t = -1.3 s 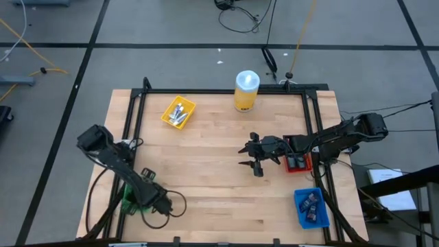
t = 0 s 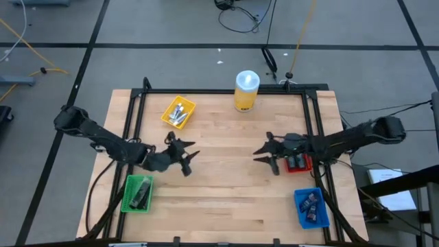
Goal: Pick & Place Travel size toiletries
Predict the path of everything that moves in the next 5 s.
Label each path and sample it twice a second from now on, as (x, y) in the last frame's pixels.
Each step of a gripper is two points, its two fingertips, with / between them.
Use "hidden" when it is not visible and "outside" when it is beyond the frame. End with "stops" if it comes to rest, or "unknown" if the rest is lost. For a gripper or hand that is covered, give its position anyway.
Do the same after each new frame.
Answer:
robot's left gripper: (196, 144)/(200, 152) (200, 140)/(203, 146) (201, 142)/(203, 147) (192, 140)/(193, 144) (173, 139)/(173, 139) (167, 143)/(167, 143) (168, 145)/(168, 146) (168, 145)/(168, 146) (168, 148)/(168, 148) (170, 154)/(170, 154) (171, 153)/(171, 153)
robot's right gripper: (252, 158)/(251, 153) (268, 152)/(268, 152) (274, 153)/(274, 153) (277, 152)/(277, 152) (277, 157)/(277, 157) stops

